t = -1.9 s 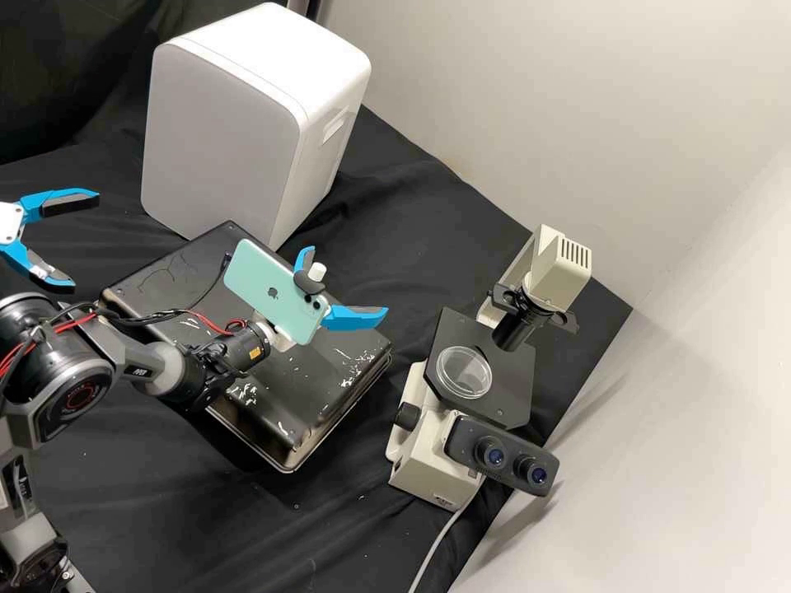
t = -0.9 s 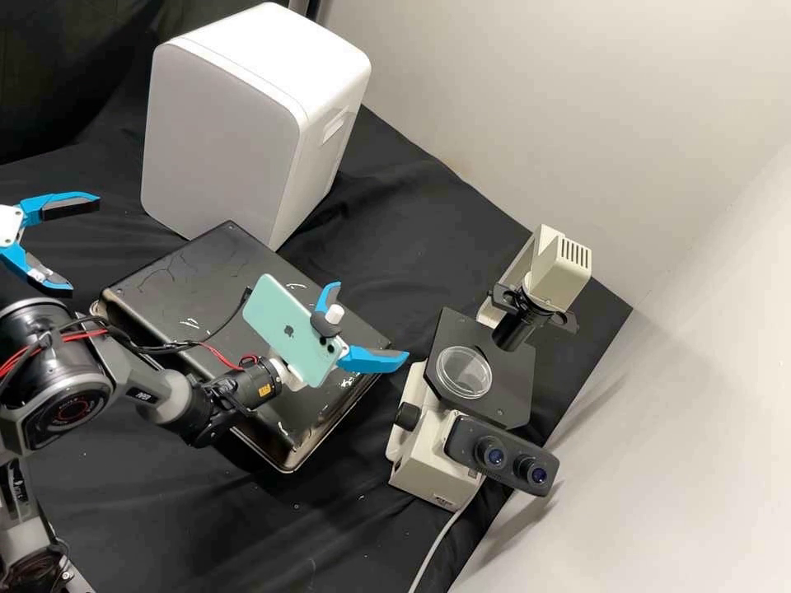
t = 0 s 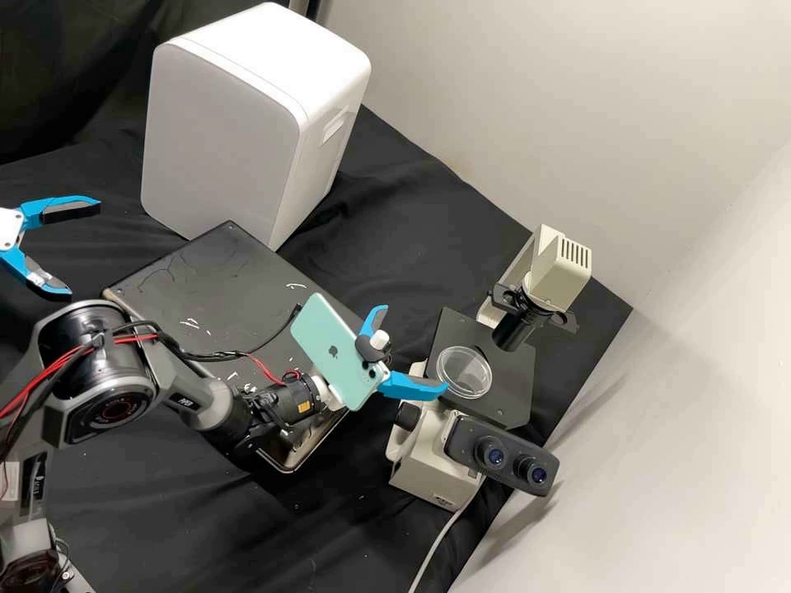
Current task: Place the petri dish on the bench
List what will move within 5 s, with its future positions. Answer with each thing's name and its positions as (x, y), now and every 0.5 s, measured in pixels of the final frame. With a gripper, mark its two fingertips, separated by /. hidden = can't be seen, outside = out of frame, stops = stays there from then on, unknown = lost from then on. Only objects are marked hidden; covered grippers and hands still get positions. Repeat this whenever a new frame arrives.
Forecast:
left gripper: (100, 205)/(72, 294) (101, 209)/(71, 299) (103, 212)/(69, 303) (103, 215)/(69, 305) (103, 217)/(68, 307) (103, 219)/(68, 310) (103, 221)/(67, 311) stops
right gripper: (387, 306)/(449, 385) (401, 313)/(460, 394) (417, 317)/(475, 400) (421, 316)/(479, 397) (425, 315)/(483, 393) (428, 315)/(486, 390) (439, 321)/(499, 400) (442, 322)/(503, 403) stops

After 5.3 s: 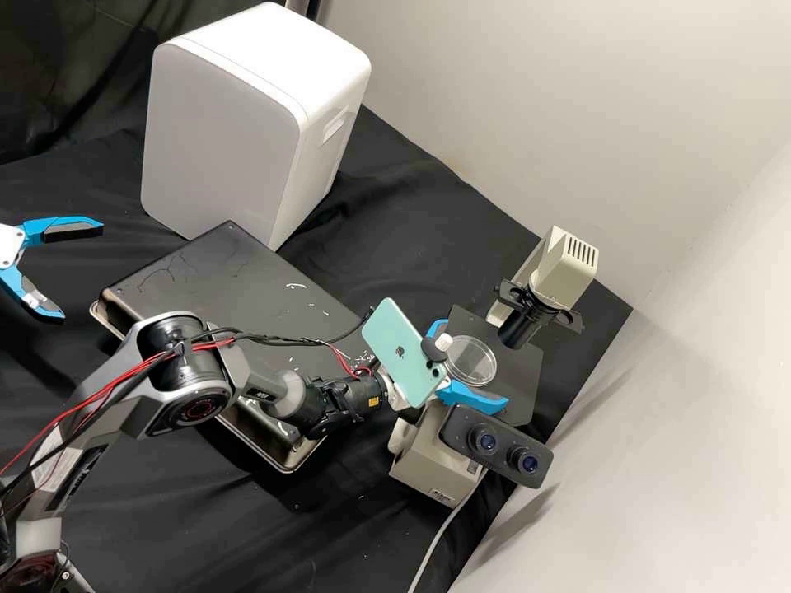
right gripper: (447, 320)/(508, 400) (439, 322)/(499, 397) (436, 322)/(495, 396) (440, 318)/(498, 397) (445, 311)/(504, 391) (440, 311)/(500, 385) (442, 318)/(500, 391) (444, 320)/(502, 395) (449, 321)/(506, 400) (457, 324)/(506, 396) (465, 328)/(504, 389)

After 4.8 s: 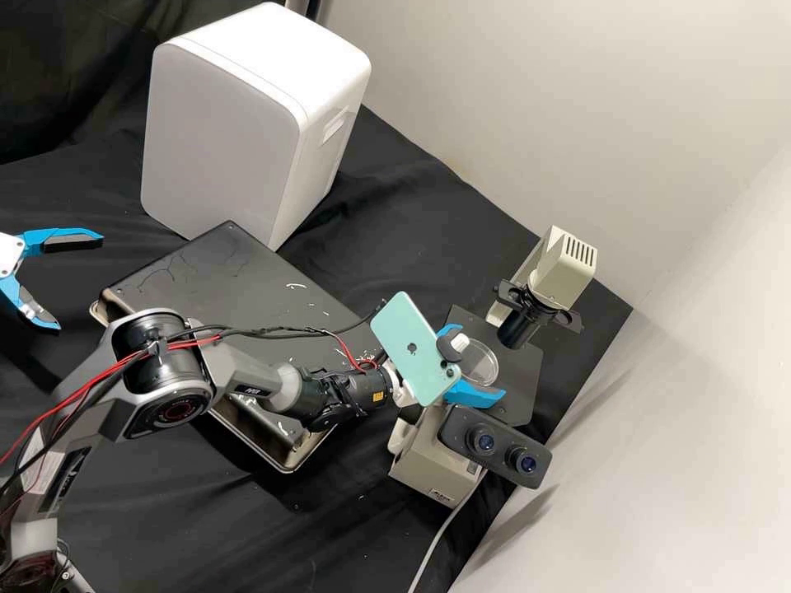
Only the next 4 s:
right gripper: (462, 326)/(506, 392) (468, 330)/(503, 386) (463, 327)/(506, 388) (465, 327)/(507, 389) (466, 327)/(508, 390) (467, 328)/(509, 390) (472, 330)/(507, 386) (470, 330)/(504, 384) (457, 327)/(492, 381)

